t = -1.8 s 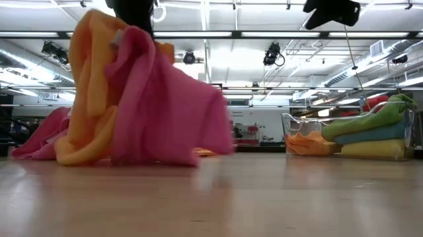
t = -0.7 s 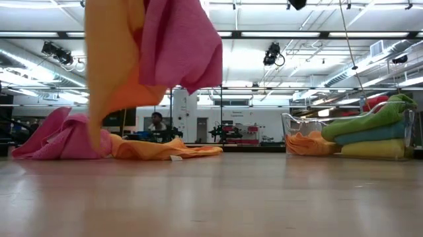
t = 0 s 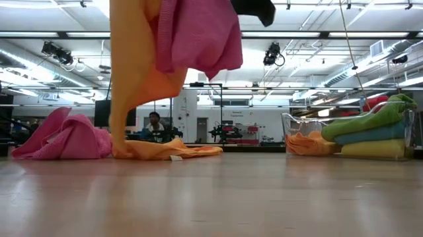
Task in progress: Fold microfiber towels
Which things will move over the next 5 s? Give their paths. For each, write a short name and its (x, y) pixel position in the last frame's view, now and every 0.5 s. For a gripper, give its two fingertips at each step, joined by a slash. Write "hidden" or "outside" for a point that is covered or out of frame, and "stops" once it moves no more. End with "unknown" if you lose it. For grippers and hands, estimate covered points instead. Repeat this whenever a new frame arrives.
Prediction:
orange microfiber towel: (145, 56) (145, 56) (149, 56) (104, 59) (59, 63) (132, 46) (147, 43) (169, 41) (188, 32) (193, 31) (197, 30)
pink microfiber towel: (198, 32) (197, 30) (231, 47) (217, 61) (203, 74) (233, 139) stops
robot's right gripper: outside/(218, 14) outside outside (226, 42)/(227, 43) (207, 37)/(208, 40) (226, 41)/(230, 53) outside outside outside (251, 4)/(259, 13) (260, 18)/(262, 23)

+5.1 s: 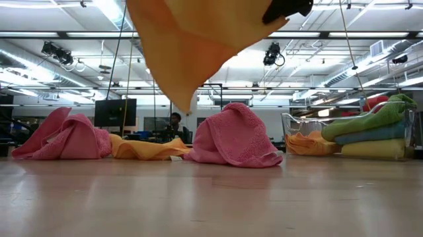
orange microfiber towel: (198, 30) (242, 67) (367, 128) (350, 135) (354, 135) (346, 149) (339, 163) (339, 178) (340, 190) stops
pink microfiber towel: (234, 140) (234, 140) (234, 140) (233, 140) (223, 144) stops
robot's left gripper: outside outside outside (251, 118)/(258, 116) (221, 137)/(224, 140) (226, 89)/(227, 85) (297, 79)/(301, 69) (277, 182)/(282, 179) (300, 97)/(303, 92) (308, 125)/(315, 122) (324, 142)/(332, 141)
robot's right gripper: (264, 22)/(265, 24) outside outside (395, 70)/(394, 71) (394, 67)/(393, 68) (378, 77)/(377, 78) (391, 68)/(384, 80) (389, 50)/(377, 72) outside outside/(420, 159) outside/(421, 172)

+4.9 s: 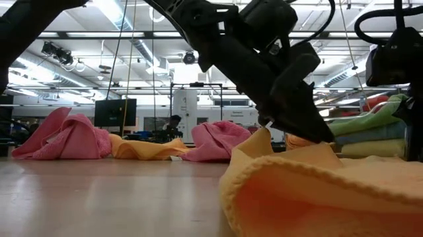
robot's left gripper: (325, 142)/(333, 140) (315, 145)/(323, 144) (323, 135)/(333, 130) (320, 161)/(330, 162) (319, 162)/(324, 163) (324, 148)/(327, 148) (307, 154)/(310, 154) (302, 140)/(305, 140) (306, 149)/(308, 149) (302, 140)/(315, 140) (307, 104)/(320, 84)
robot's right gripper: outside/(420, 172) outside/(421, 172) outside/(422, 172) outside/(422, 172) outside/(421, 172) outside/(420, 172) outside/(421, 172) outside/(422, 173) outside/(422, 173) outside outside

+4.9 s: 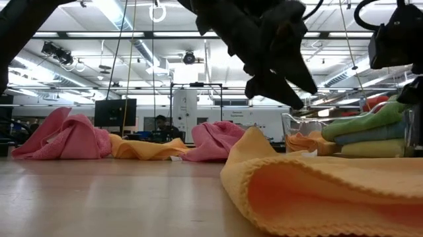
orange microfiber towel: (336, 190) (336, 190) (336, 190) (336, 190) (336, 190) (336, 190) (336, 190) (336, 190) (336, 190) (344, 187) (351, 177)
clear bin of folded towels: (349, 133) (348, 133) (347, 133) (346, 134) (339, 134) (331, 134) stops
robot's left gripper: (302, 108)/(314, 94) (320, 93)/(335, 68) (316, 76)/(329, 52) (304, 62)/(313, 44) (299, 56)/(307, 38) (299, 56)/(307, 39) (298, 55)/(307, 38) (295, 58)/(303, 41) (294, 58)/(302, 42) (294, 58)/(301, 43) (291, 39)/(297, 21)
robot's right gripper: outside (406, 123)/(410, 127) (389, 135)/(392, 138) (387, 128)/(386, 131) (366, 154)/(363, 155) (355, 151)/(354, 154) (394, 156)/(392, 160) (402, 160)/(402, 161) (392, 164)/(390, 163) (401, 167)/(400, 167) (416, 126)/(415, 126)

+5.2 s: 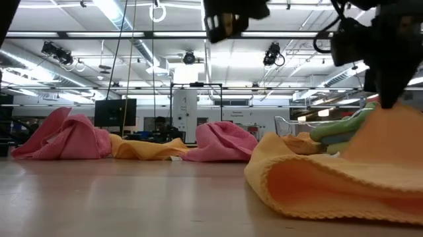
orange microfiber towel: (354, 172) (347, 177) (344, 178) (344, 175) (344, 177) (344, 179) (343, 180) (341, 180) (340, 181) (340, 181) (344, 178)
robot's left gripper: (269, 10)/outside (208, 16)/(207, 15) (139, 45)/(137, 43) (162, 36)/(158, 29) (171, 23)/(170, 21) (177, 17)/(176, 15) (200, 38)/(199, 34) (209, 47)/(208, 44) (207, 45)/(207, 42) (206, 43)/(206, 42) (209, 39)/(209, 36)
robot's right gripper: (390, 110)/(390, 110) (333, 106)/(333, 106) (289, 130)/(290, 131) (279, 131)/(280, 132) (266, 130)/(274, 138) (266, 87)/(273, 104) (408, 41)/(367, 76) outside/(420, 45) outside/(373, 130) outside/(414, 166) outside

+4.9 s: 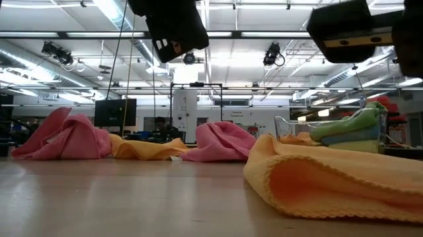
orange microfiber towel: (340, 181) (357, 165) (360, 165) (360, 159) (357, 152) stops
robot's left gripper: (206, 45)/(206, 41) outside (341, 7)/(343, 2) (295, 28)/(300, 10) outside outside outside (422, 123)/outside (406, 133)/outside (399, 133)/outside outside
robot's right gripper: outside (414, 88)/(411, 88) outside outside (398, 68)/(395, 70) outside/(422, 63) outside outside outside outside outside

